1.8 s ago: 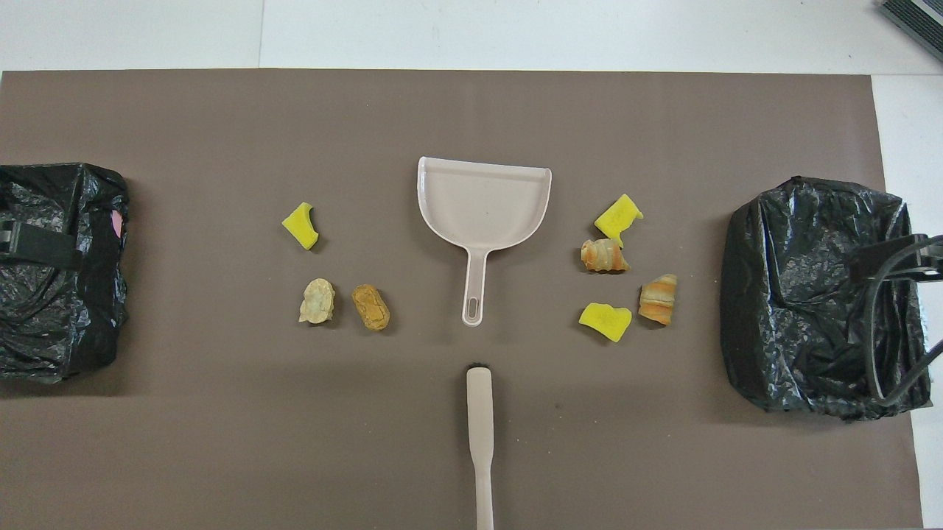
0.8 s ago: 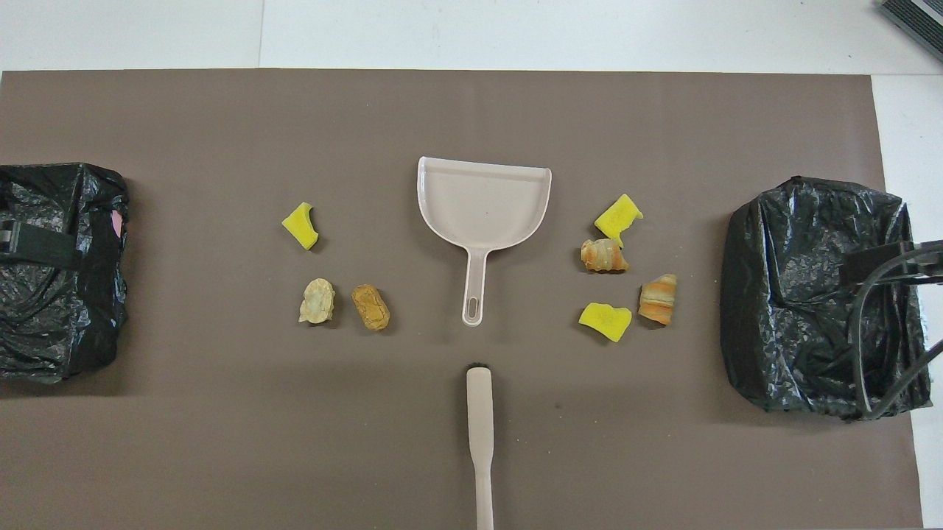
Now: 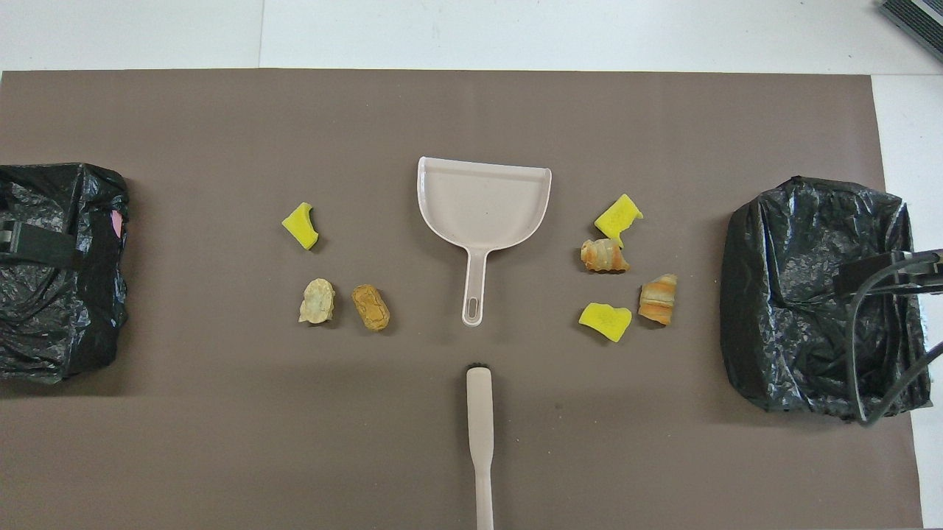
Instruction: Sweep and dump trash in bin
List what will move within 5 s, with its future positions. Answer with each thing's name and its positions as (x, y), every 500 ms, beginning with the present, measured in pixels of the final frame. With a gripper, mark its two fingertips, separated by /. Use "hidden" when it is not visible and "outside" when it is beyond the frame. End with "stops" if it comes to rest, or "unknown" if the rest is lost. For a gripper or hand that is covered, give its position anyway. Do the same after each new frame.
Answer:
beige hand brush: (480, 449) (480, 449) (480, 449) (480, 449) (480, 449) (480, 449) (480, 449) (480, 449) (481, 449) (478, 453) (447, 453)
robot's left gripper: (73, 260)/outside (73, 260)/outside (87, 259)/outside (253, 299)/(174, 288) (384, 376)/(316, 366) (458, 438)/(398, 428) (494, 482)/(436, 474) (507, 502)/(459, 497) (496, 505)/(470, 502) (488, 509)/(473, 508) (450, 518)/(434, 516)
robot's right gripper: (930, 285)/(841, 287) (929, 285)/(841, 287) (915, 277)/(828, 280) (816, 237)/(735, 243) (732, 217)/(659, 218) (639, 229)/(574, 222) (577, 247)/(515, 240) (526, 275)/(468, 267) (495, 280)/(440, 274) (495, 294)/(443, 288) (492, 292)/(445, 287)

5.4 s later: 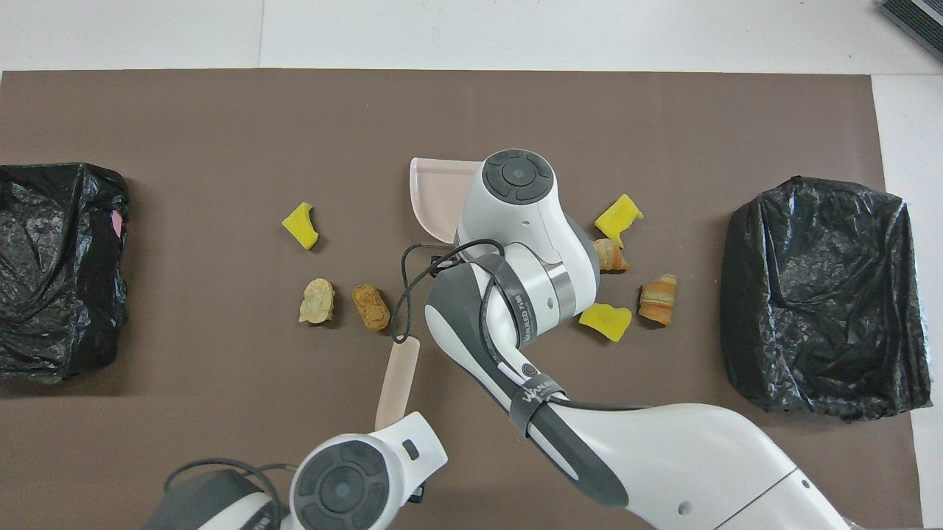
beige dustpan: (474, 218) (478, 216) (487, 210) (517, 195) (553, 182) (558, 200) (548, 219) (532, 245) (494, 293) (485, 305) (480, 311)
beige hand brush: (389, 424) (334, 388) (264, 302) (233, 248) (232, 243) (250, 276) (273, 297) (277, 304) (278, 315) (296, 339) (345, 356)
yellow sponge piece: (301, 225) (301, 225) (301, 225) (301, 225) (301, 225) (310, 232) (329, 247) (333, 250) (339, 256) stops
pale croissant piece: (317, 302) (317, 302) (317, 302) (317, 302) (317, 302) (317, 302) (317, 302) (318, 302) (321, 303) (324, 302) (368, 300)
brown nugget: (371, 308) (371, 308) (371, 308) (371, 308) (371, 308) (371, 308) (371, 308) (371, 308) (371, 308) (371, 308) (401, 311)
robot's left gripper: (376, 477)/(359, 474) (287, 407)/(270, 402) (222, 319)/(206, 313) (210, 286)/(195, 279) (207, 289)/(194, 283) (228, 320)/(214, 313) (262, 344)/(247, 338) (287, 357)/(271, 354) (289, 356)/(273, 360) (305, 385)/(289, 389) (361, 395)/(345, 398)
robot's right gripper: (477, 292)/(459, 290) (477, 292)/(459, 290) (486, 289)/(467, 288) (571, 275)/(551, 278) (627, 256)/(610, 267) (646, 244)/(636, 261) (646, 245)/(643, 265) (604, 258)/(605, 277) (579, 292)/(579, 311) (565, 307)/(563, 325) (563, 308)/(562, 327)

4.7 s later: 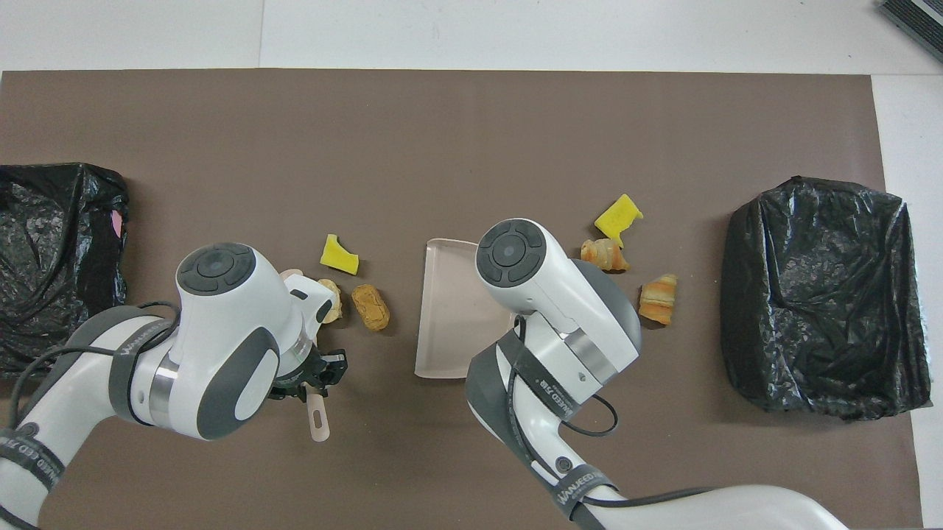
beige hand brush: (305, 350) (361, 357) (389, 356) (403, 354) (376, 318) (323, 277) (331, 309) (382, 342) (409, 359) (403, 352) (386, 350)
yellow sponge piece: (339, 256) (348, 260) (371, 264) (382, 266) (388, 265) (387, 264) (392, 265) (429, 278) (450, 286) stops
pale croissant piece: (326, 302) (384, 300) (413, 306) (427, 309) (416, 306) (414, 305) (415, 306) (434, 318) (450, 327) stops
brown nugget: (371, 308) (414, 312) (443, 308) (455, 306) (460, 306) (464, 306) (465, 307) (471, 310) (481, 314) stops
robot's left gripper: (323, 389)/(307, 394) (372, 399)/(356, 401) (405, 401)/(389, 402) (425, 388)/(409, 387) (399, 356)/(383, 357) (314, 321)/(299, 318) (321, 351)/(306, 348) (371, 385)/(357, 380) (413, 411)/(398, 407) (410, 399)/(394, 399) (386, 404)/(369, 404)

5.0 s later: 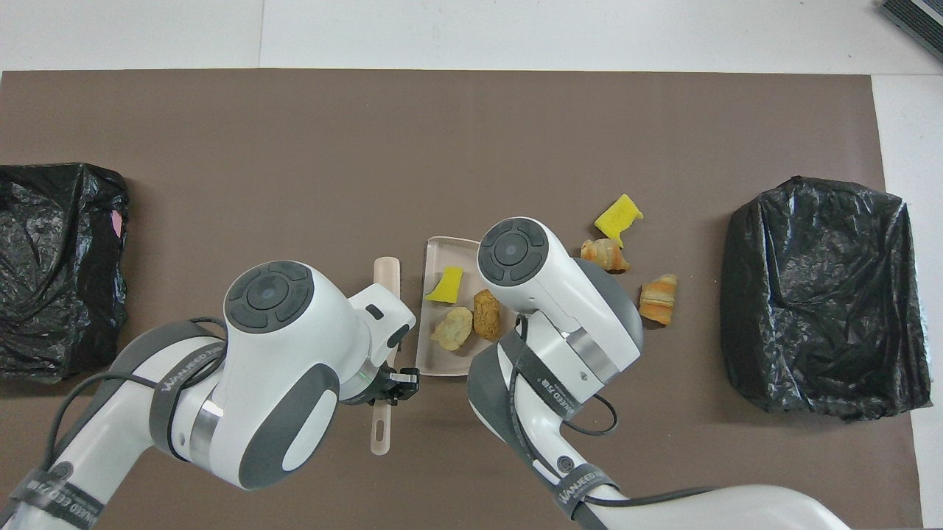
beige dustpan: (482, 308) (496, 274) (516, 259) (533, 250) (647, 231) (762, 223) (869, 254) (926, 273) (936, 284) stops
beige hand brush: (385, 350) (374, 410) (430, 476) (439, 483) (440, 487) stops
yellow sponge piece: (445, 286) (461, 250) (479, 231) (501, 222) (612, 201) (723, 194) (828, 229) (889, 248) (897, 262) (873, 264) (845, 262)
pale croissant piece: (452, 328) (467, 296) (480, 281) (499, 273) (611, 252) (723, 244) (833, 279) (899, 298) (907, 310) (859, 310) (802, 296)
brown nugget: (486, 314) (504, 284) (521, 271) (540, 264) (655, 246) (769, 241) (879, 271) (941, 288) (942, 295) (911, 294) (854, 295)
robot's left gripper: (384, 406)/(367, 407) (388, 460)/(370, 463) (439, 522)/(422, 524) outside outside outside outside (447, 493)/(387, 489) (370, 405)/(303, 400) (266, 313)/(195, 308) (152, 286)/(73, 277)
robot's right gripper: (565, 303)/(564, 322) (589, 283)/(586, 303) (611, 277)/(607, 298) (658, 268)/(652, 289) (764, 255)/(758, 276) (874, 260)/(870, 281) outside outside outside outside outside

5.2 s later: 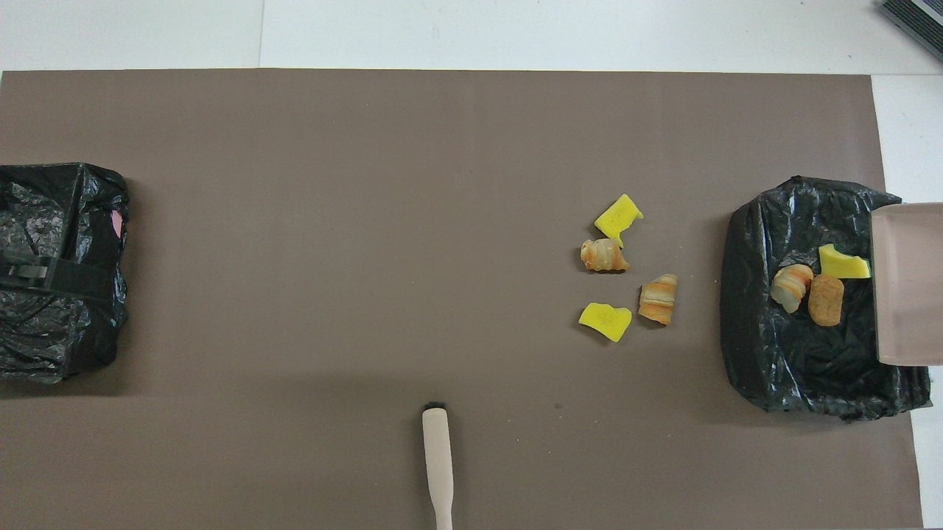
beige dustpan: (939, 284) (938, 278) (937, 271) (885, 257) (708, 244) (598, 230) (539, 226) (500, 228) (452, 227) (434, 223) (427, 225)
robot's left gripper: (107, 288)/(24, 281) (70, 286)/outside (61, 277)/outside stops
robot's right gripper: outside outside outside outside (792, 310)/(777, 328) (680, 306)/(663, 320) (599, 305)/(581, 316) (535, 313)/(517, 320) (487, 302)/(469, 306) (454, 298)/(436, 300) (443, 300)/(423, 301)

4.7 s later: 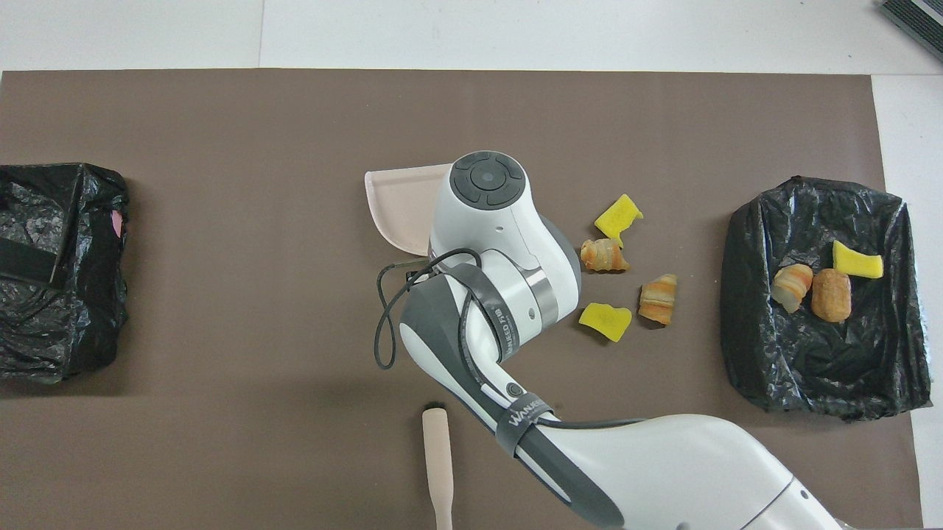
robot's left gripper: (57, 280)/outside (64, 281)/outside (83, 281)/outside (175, 267)/(90, 252) (319, 270)/(247, 264) (407, 273)/(345, 271) (447, 278)/(390, 276) (459, 283)/(405, 281) (442, 276)/(409, 274) (429, 268)/(411, 265) (383, 269)/(368, 257)
robot's right gripper: (447, 301)/(428, 302) (448, 297)/(416, 300) (459, 290)/(400, 296) (497, 362)/(432, 374) (497, 458)/(435, 475) (482, 498)/(422, 514) outside outside outside outside outside

